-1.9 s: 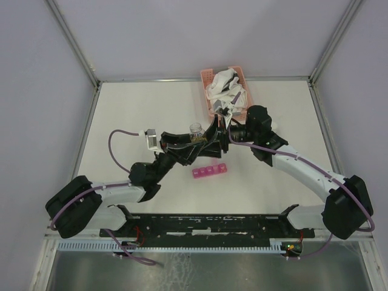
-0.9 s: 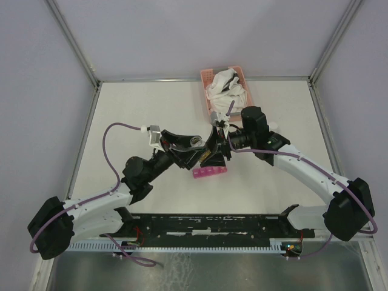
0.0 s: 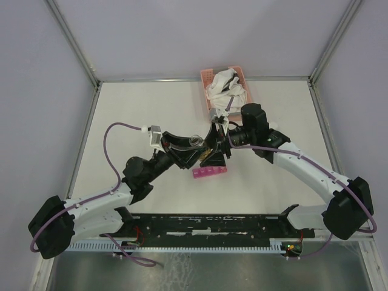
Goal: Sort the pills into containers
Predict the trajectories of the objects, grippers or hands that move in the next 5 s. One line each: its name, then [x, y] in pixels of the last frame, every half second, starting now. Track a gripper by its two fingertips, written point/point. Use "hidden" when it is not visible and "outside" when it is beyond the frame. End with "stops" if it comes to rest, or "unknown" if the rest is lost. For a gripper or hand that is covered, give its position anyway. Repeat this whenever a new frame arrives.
clear glass pill bottle: [201, 148] [198, 141] [196, 140] [196, 139] [198, 143] [227, 80] [239, 89] [255, 97] [247, 138] [242, 159] [235, 163]
robot's left gripper: [202, 138]/[207, 146] [200, 134]/[204, 141] [199, 133]/[203, 140] [199, 133]/[202, 140] [185, 132]/[191, 143] [173, 142]/[182, 151] [171, 146]/[179, 155] [173, 147]/[181, 156] [173, 145]/[186, 154] [167, 142]/[183, 148] [161, 143]/[178, 146]
robot's right gripper: [200, 164]/[198, 150] [194, 157]/[192, 143] [192, 154]/[191, 143] [191, 154]/[190, 143] [194, 156]/[193, 145] [217, 92]/[219, 79] [231, 87]/[231, 73] [242, 109]/[243, 95] [242, 143]/[241, 130] [241, 174]/[238, 162] [236, 172]/[234, 160]

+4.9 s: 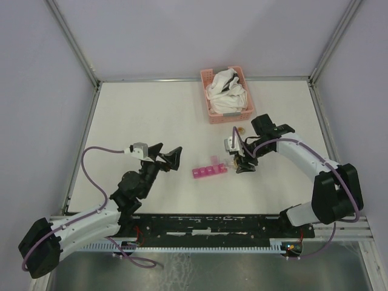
robot's left gripper: [162, 143]/[180, 146] [158, 146]/[176, 148] [159, 147]/[175, 147] [158, 148]/[173, 148] stops

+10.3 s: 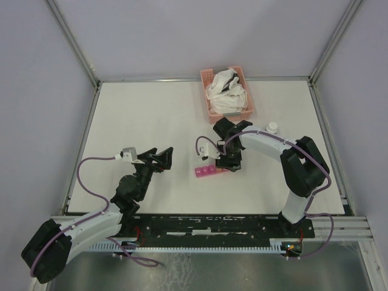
clear glass pill bottle: hidden hidden hidden [229, 163] [229, 161] [229, 156] [228, 152] [227, 149] [226, 152] stops
robot's left gripper: [156, 148]/[171, 147] [156, 148]/[171, 147] [156, 148]/[171, 147] [156, 148]/[171, 147] [156, 148]/[171, 147] [156, 148]/[171, 147] [167, 146]/[181, 148] [194, 146]/[202, 147] [204, 146]/[215, 144] [211, 148]/[222, 144] [218, 149]/[228, 146]
robot's right gripper: [233, 170]/[232, 159] [234, 171]/[233, 160] [234, 171]/[233, 161] [234, 170]/[233, 160] [231, 169]/[230, 159] [229, 167]/[228, 157] [225, 159]/[226, 149] [224, 159]/[225, 149] [225, 163]/[225, 153] stops

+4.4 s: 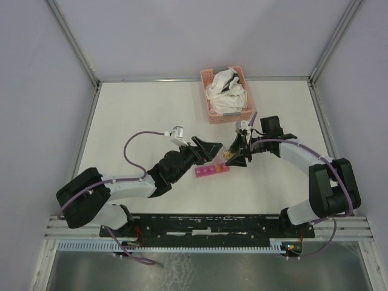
clear glass pill bottle: [227, 154] [227, 155] [228, 155] [228, 156] [228, 156] [227, 157] [225, 160] [223, 169] [233, 174] [239, 176] [239, 176]
robot's left gripper: [210, 147]/[221, 144] [217, 149]/[228, 146] [221, 150]/[229, 147] [223, 150]/[227, 148] [223, 150]/[228, 149] [221, 150]/[226, 149] [218, 152]/[223, 151] [215, 158]/[221, 159] [230, 162]/[236, 166] [239, 166]/[245, 171] [239, 166]/[245, 171]
robot's right gripper: [226, 163]/[225, 154] [226, 164]/[225, 154] [226, 164]/[225, 154] [226, 165]/[226, 155] [227, 166]/[226, 157] [226, 168]/[224, 156] [227, 171]/[225, 154] [237, 169]/[233, 151] [244, 164]/[244, 144] [252, 153]/[257, 136] [252, 154]/[257, 137]

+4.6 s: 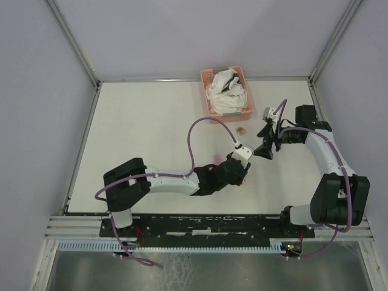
robot's left gripper: [240, 167]/[246, 172] [238, 165]/[244, 170] [236, 163]/[248, 172] [211, 161]/[224, 175] [195, 169]/[205, 185] [196, 168]/[206, 184] [195, 166]/[204, 181] [201, 163]/[208, 178] [203, 164]/[209, 178] [204, 166]/[209, 177] [204, 166]/[209, 176]
robot's right gripper: [252, 152]/[257, 136] [252, 154]/[256, 138] [252, 157]/[256, 140] [255, 165]/[251, 146] [255, 165]/[253, 144] [255, 165]/[253, 145] [256, 169]/[253, 149] stops

